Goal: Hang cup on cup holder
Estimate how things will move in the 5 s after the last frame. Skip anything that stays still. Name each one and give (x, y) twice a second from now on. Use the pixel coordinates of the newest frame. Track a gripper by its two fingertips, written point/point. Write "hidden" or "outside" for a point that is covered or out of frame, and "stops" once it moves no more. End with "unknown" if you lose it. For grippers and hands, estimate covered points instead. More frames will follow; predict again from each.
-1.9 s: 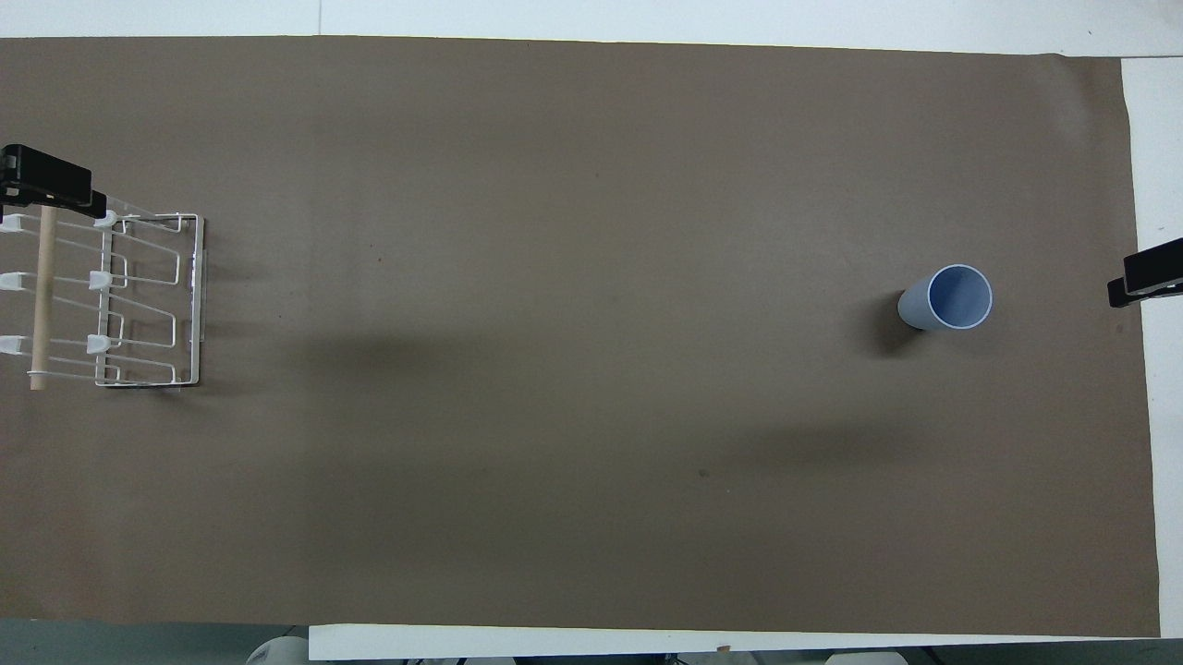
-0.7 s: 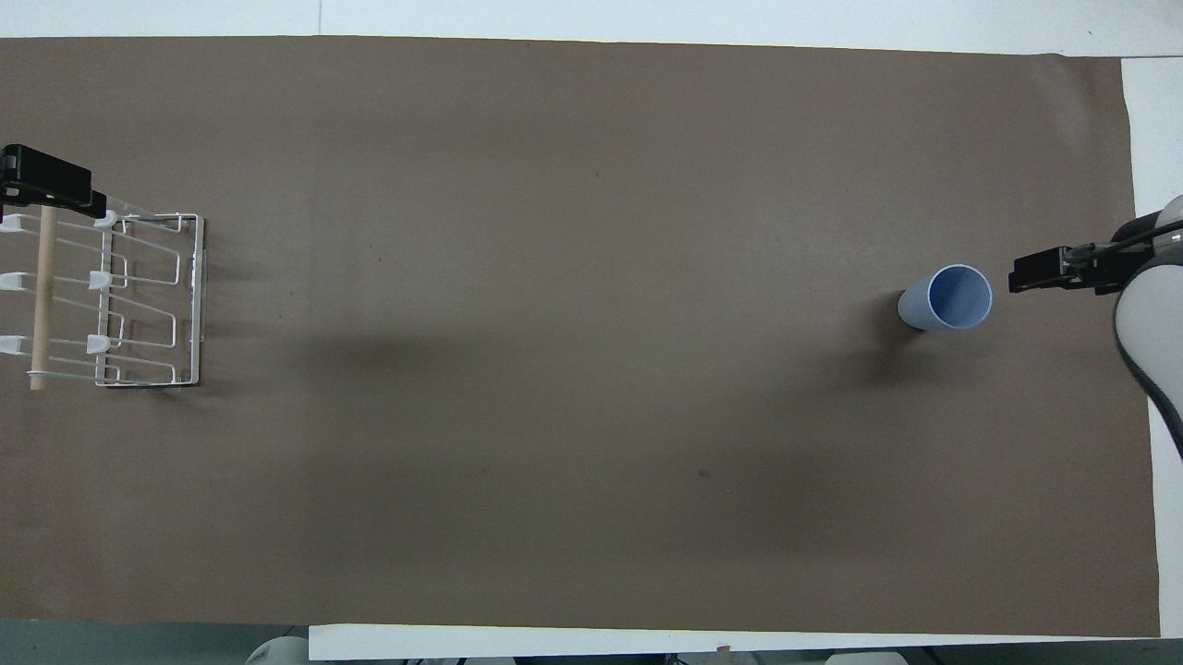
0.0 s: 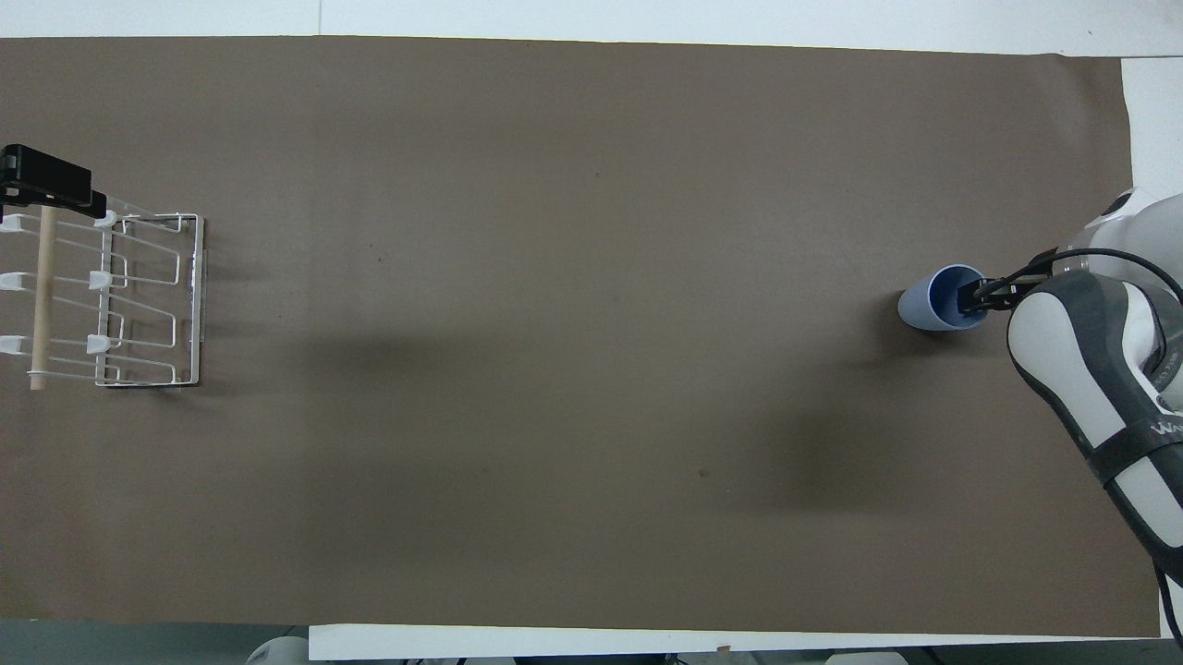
light blue cup: (945, 299) (952, 299) (918, 267) (728, 253) (573, 246) (494, 243) (490, 245) (473, 268) stops
robot's left gripper: (89, 206)/outside (89, 206)/outside (89, 206)/outside (89, 206)/outside (97, 209)/(0, 215) (164, 236)/(76, 263) (312, 175)/(262, 261) (397, 179)/(377, 284) (438, 220)/(420, 320) (447, 212)/(436, 310) (468, 213)/(462, 311)
robot's right gripper: (1004, 303)/(960, 304) (979, 296)/(975, 296) (945, 264)/(941, 265) (802, 263)/(799, 262) (594, 276)/(592, 272) (520, 281)/(519, 277) (513, 286)/(512, 281) (496, 302)/(495, 298) stops

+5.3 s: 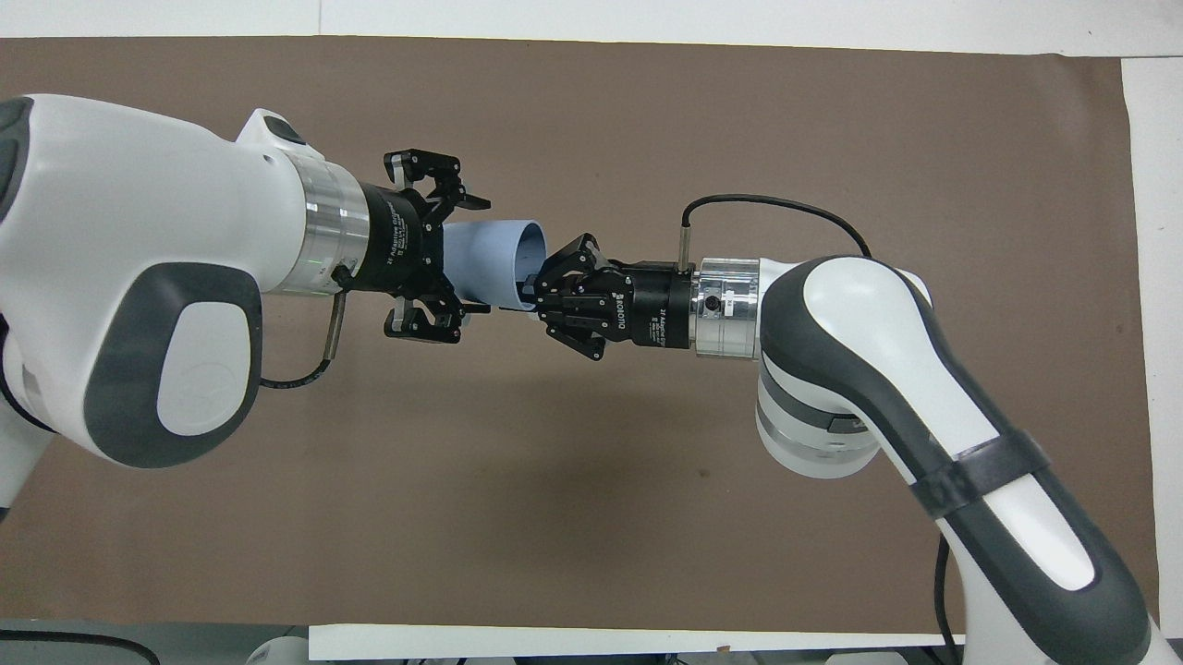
light blue cup: (479, 262) (481, 264) (481, 264) (439, 261) (327, 257) hidden hidden (41, 147) (55, 171) (59, 173) (85, 189)
robot's left gripper: (479, 205)/(480, 302) (499, 224)/(499, 304) (499, 225)/(500, 305) (468, 233)/(467, 310) (269, 205)/(267, 278) (115, 158)/(97, 228) (39, 103)/(0, 164) (84, 141)/(46, 198) (83, 155)/(50, 216) (82, 153)/(52, 213) (110, 175)/(79, 231)
robot's right gripper: (500, 299)/(499, 294) (500, 300)/(498, 295) (502, 302)/(497, 285) (579, 286)/(549, 226) (732, 257)/(680, 222) (966, 241)/(888, 226) (1140, 268)/(1031, 256) outside/(1094, 281) outside/(1080, 285) stops

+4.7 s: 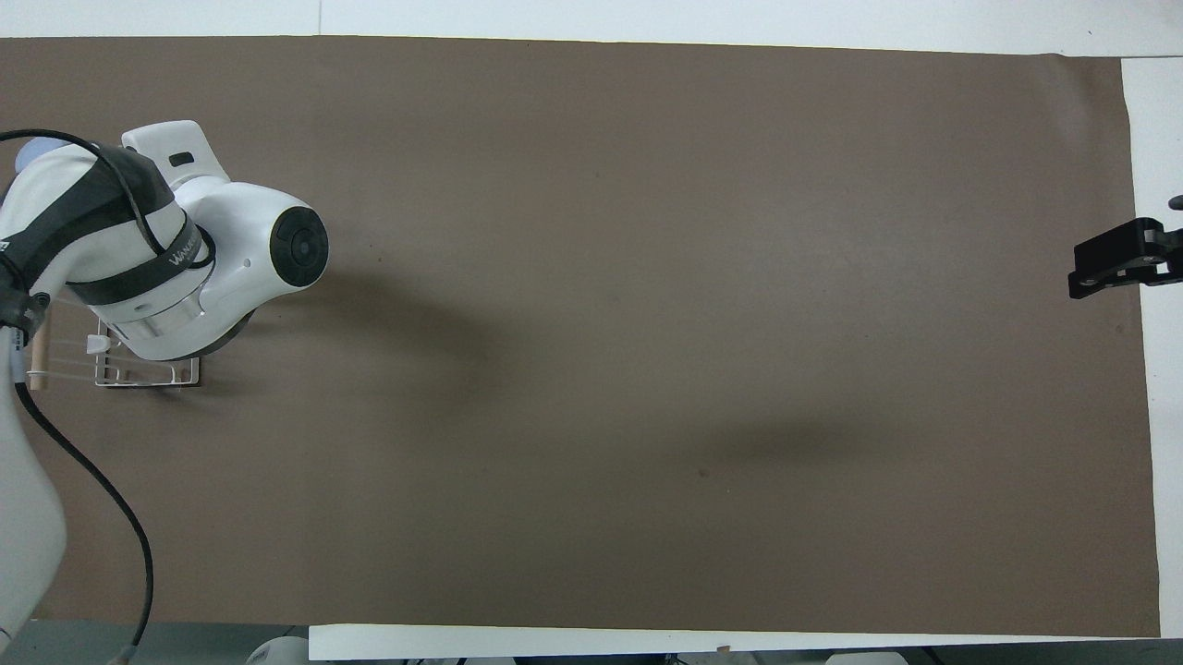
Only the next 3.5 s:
light blue cup: (65, 177) (98, 196) hidden (142, 227) stops
robot's left gripper: (92, 158)/(61, 217) (112, 173)/(79, 233) (93, 155)/(58, 227) (29, 116)/outside (82, 191)/outside (83, 235)/outside (77, 205)/outside (89, 238)/outside

